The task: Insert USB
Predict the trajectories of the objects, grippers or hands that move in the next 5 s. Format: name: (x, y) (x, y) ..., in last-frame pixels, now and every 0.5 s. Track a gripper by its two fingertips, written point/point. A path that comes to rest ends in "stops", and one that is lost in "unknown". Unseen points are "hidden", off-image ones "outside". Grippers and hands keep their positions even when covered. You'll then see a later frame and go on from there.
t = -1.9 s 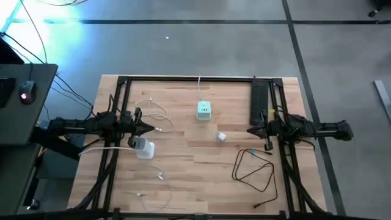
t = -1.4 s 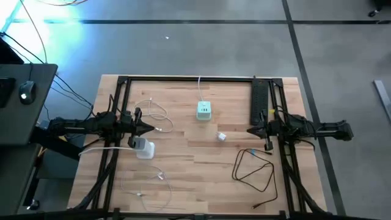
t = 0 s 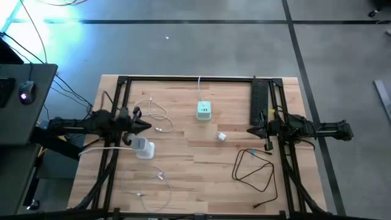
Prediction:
white USB cable: (155, 115) (155, 115) (155, 115) (155, 115) (155, 115) (155, 115) (156, 115) (165, 118) (179, 124) (188, 128) (189, 128)
robot's left gripper: (152, 126)/(152, 126) (159, 115)/(160, 116) (162, 120)/(161, 125) (152, 122)/(151, 127) (157, 124)/(156, 128) (156, 126)/(154, 130) (161, 129)/(161, 129) (187, 126)/(187, 126) (193, 136)/(193, 136) (194, 142)/(194, 142) (195, 138)/(195, 138)
robot's right gripper: (246, 131)/(246, 131) (246, 131)/(246, 131) (246, 131)/(246, 131) (246, 131)/(246, 131) (246, 131)/(246, 131) (246, 131)/(246, 131) (246, 131)/(246, 131) (246, 131)/(246, 131) (246, 131)/(246, 131) (249, 119)/(249, 119) (242, 116)/(242, 116)

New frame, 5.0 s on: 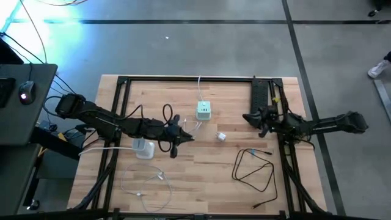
robot's right gripper: (242, 116)/(242, 116) (236, 116)/(236, 116) (246, 100)/(246, 100) (211, 130)/(211, 130) (189, 143)/(189, 138) (190, 138)/(190, 138) (190, 136)/(190, 136) (191, 136)/(191, 136) (191, 137)/(191, 137) (192, 137)/(192, 137) (193, 138)/(194, 133)

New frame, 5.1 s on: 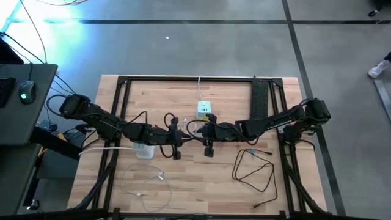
white USB cable: (191, 128) (191, 128) (191, 125) (192, 123) (191, 124) (192, 123) stops
robot's left gripper: (194, 138)/(194, 138) (194, 139)/(194, 139) (187, 130)/(187, 131) (184, 125)/(184, 126) (181, 119)/(181, 120) (176, 117)/(176, 117) (167, 115)/(167, 116) (159, 112)/(159, 112) (159, 112)/(159, 112) (159, 112)/(159, 112) (160, 115)/(160, 116)
robot's right gripper: (193, 138)/(194, 133) (192, 138)/(192, 134) (196, 122)/(196, 122) (209, 108)/(209, 108) (204, 108)/(204, 108) (206, 108)/(206, 108) stops

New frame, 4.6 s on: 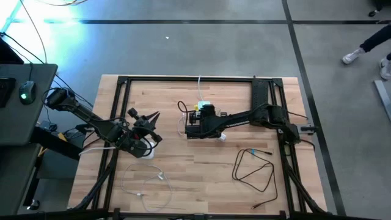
white USB cable: (193, 122) (194, 122) (189, 125) (182, 131) (176, 134) (174, 132) (173, 127) (171, 121) (170, 119) stops
robot's left gripper: (159, 112)/(159, 112) (160, 116)/(160, 117) (162, 124)/(163, 124) (168, 134)/(168, 135) (174, 138)/(175, 141) (176, 140)/(176, 142) (175, 132)/(175, 132) (174, 124)/(174, 124) (173, 124)/(173, 124) (170, 123)/(170, 123) (170, 122)/(170, 122)
robot's right gripper: (207, 110)/(207, 110) (205, 108)/(205, 108) (193, 128)/(193, 128) (174, 143)/(174, 143) (172, 142)/(172, 142) (174, 140)/(174, 140) (178, 133)/(179, 132) (175, 131)/(181, 124) (171, 123)/(177, 119) (169, 125)/(173, 123) (168, 124)/(171, 122)

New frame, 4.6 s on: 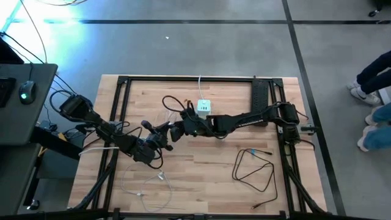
white USB cable: (168, 119) (168, 119) (167, 120) (167, 120) (172, 121) (174, 125) (175, 126) stops
robot's left gripper: (170, 122)/(170, 122) (170, 123)/(170, 123) (170, 123)/(170, 123) (173, 128)/(174, 129) (180, 131)/(181, 135) (186, 136)/(187, 141) (189, 140)/(189, 146) (190, 142)/(190, 144) (190, 142)/(190, 142) (189, 145)/(189, 149) (190, 146)/(190, 152)
robot's right gripper: (170, 125)/(173, 123) (168, 124)/(171, 122) (170, 123)/(171, 123) (174, 126)/(174, 126) (182, 128)/(182, 128) (187, 136)/(187, 136) (187, 140)/(187, 140) (188, 141)/(188, 141) (188, 140)/(188, 140) (187, 143)/(187, 143) (184, 148)/(184, 148)

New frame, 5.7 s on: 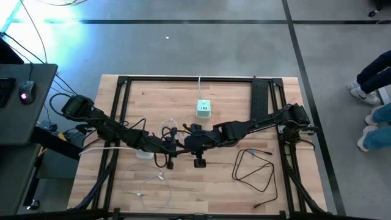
white USB cable: (174, 130) (174, 128) (173, 127) (172, 127) (172, 127) (173, 127) (181, 120) (190, 114) (195, 112) (196, 111) (192, 115)
robot's left gripper: (190, 149)/(190, 150) (189, 139)/(189, 140) (185, 133)/(185, 133) (187, 132)/(187, 132) (187, 132)/(188, 132) (188, 132)/(188, 133) (186, 131)/(187, 134) (181, 125)/(183, 129) stops
robot's right gripper: (185, 150)/(185, 150) (186, 133)/(188, 128) (192, 133)/(197, 128) (186, 131)/(191, 127) (185, 131)/(190, 126) (185, 130)/(188, 127) (188, 122)/(188, 121) (207, 106)/(207, 106) stops

